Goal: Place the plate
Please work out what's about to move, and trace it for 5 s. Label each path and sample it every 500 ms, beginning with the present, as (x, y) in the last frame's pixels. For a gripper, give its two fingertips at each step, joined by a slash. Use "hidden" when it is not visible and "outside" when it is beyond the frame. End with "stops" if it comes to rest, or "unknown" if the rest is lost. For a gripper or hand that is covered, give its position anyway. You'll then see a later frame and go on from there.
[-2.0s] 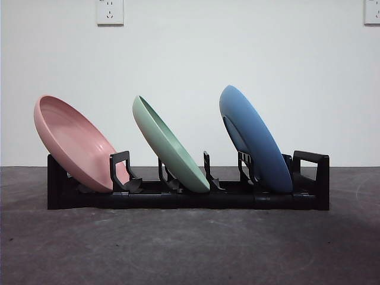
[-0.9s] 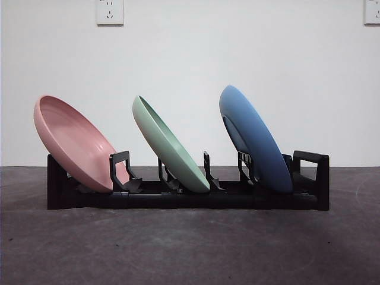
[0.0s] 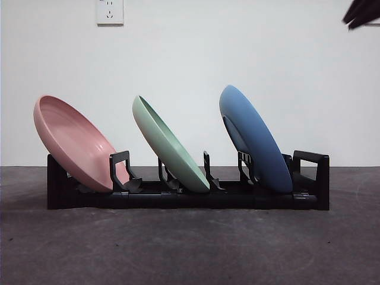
blue plate: (256, 139) (256, 139) (256, 139) (256, 138) (255, 135) (251, 80) (266, 42) (302, 55) (281, 132) (183, 213) (187, 231)
right gripper: (344, 22)/(349, 28) (307, 1)/(317, 24) (234, 41)/(254, 59) (220, 78)/(238, 87) (223, 87)/(235, 89) (221, 39)/(229, 37) outside (344, 55)/(354, 53) (284, 129)/(294, 125) (174, 239)/(183, 230) (200, 269)/(203, 252)

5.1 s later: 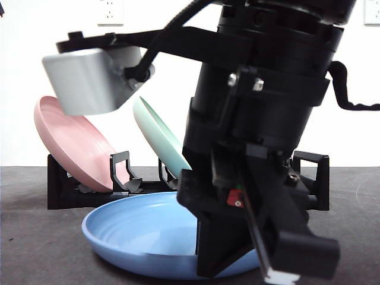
pink plate: (81, 144) (81, 144) (81, 144) (81, 144) (81, 144) (77, 136) (62, 107) (50, 78) (43, 84) (48, 114) (75, 141)
left gripper: (0, 28)/(2, 17) (0, 28)/(2, 17) (0, 37)/(14, 25) (7, 77)/(51, 67) (29, 107)/(67, 104) (34, 99)/(50, 101) (18, 74)/(29, 76) (3, 46)/(9, 46) outside outside outside
right gripper: (205, 275)/(207, 256) (151, 130)/(180, 120) (299, 51)/(320, 59) (318, 49)/(341, 60) (319, 50)/(343, 61) (320, 52)/(344, 62) (322, 55)/(346, 65) (323, 56)/(347, 66) stops

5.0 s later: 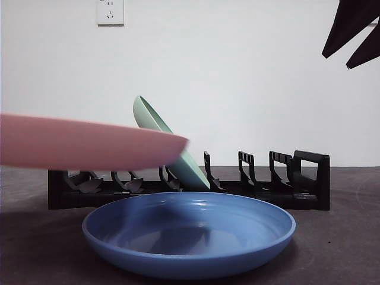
pink plate: (76, 142) (134, 189) (185, 213) (186, 223) stops
green plate: (170, 144) (170, 144) (170, 144) (170, 144) (170, 144) (170, 144) (170, 144) (170, 144) (167, 136) (157, 97) (149, 36)
left gripper: outside (32, 183)/(47, 174) (89, 197)/(102, 192) (75, 207)/(107, 193) (40, 109)/(87, 90) outside outside outside outside outside outside
right gripper: (325, 58)/(349, 68) (325, 58)/(349, 69) (326, 59)/(350, 69) (325, 59)/(349, 69) (307, 55)/(331, 67) (215, 43)/(241, 64) (132, 73)/(159, 87) (127, 98)/(149, 105) (128, 98)/(140, 95) (121, 54)/(129, 52) (116, 3)/(123, 1)

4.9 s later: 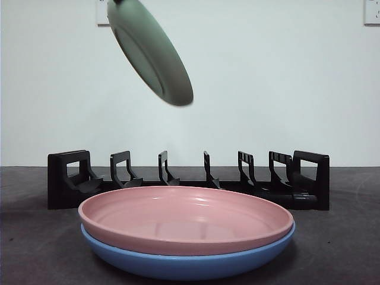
green plate: (150, 50) (147, 0) (194, 12) (261, 107) (215, 156) (186, 196) (187, 209) stops
right gripper: (116, 3)/(123, 1) outside outside (248, 95)/(257, 90) (220, 162)/(224, 151) (202, 213)/(200, 193) (134, 114)/(157, 104) (234, 85)/(258, 81) (344, 93)/(350, 93) (348, 89)/(351, 91) (337, 77)/(340, 79)

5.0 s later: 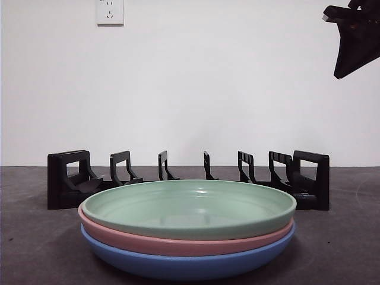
right gripper: (336, 77)/(340, 78) (331, 68)/(334, 69) (327, 62)/(330, 64) outside outside outside outside outside outside outside outside

